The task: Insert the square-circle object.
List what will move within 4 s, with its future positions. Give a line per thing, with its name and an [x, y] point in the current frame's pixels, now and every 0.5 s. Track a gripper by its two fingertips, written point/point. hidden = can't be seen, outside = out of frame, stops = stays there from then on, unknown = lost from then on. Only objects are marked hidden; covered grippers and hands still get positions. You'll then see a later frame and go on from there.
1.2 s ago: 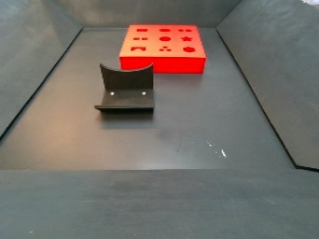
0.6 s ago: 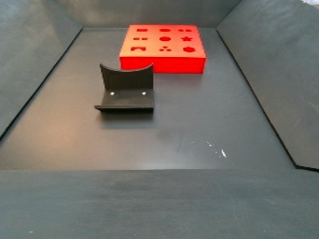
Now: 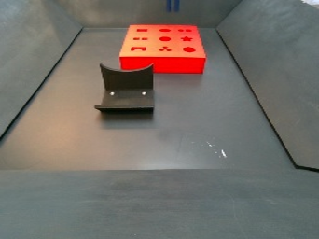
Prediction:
blue square-circle peg: [173, 0] [180, 6] [184, 11] [186, 13] [185, 13] [184, 18] [184, 22] [184, 24] [183, 25]
robot gripper: outside outside [177, 8]/[194, 6] [178, 8]/[194, 6] [177, 10]/[193, 9] [176, 16]/[192, 15] [176, 20]/[191, 19] [176, 22]/[191, 21] [175, 22]/[190, 21]

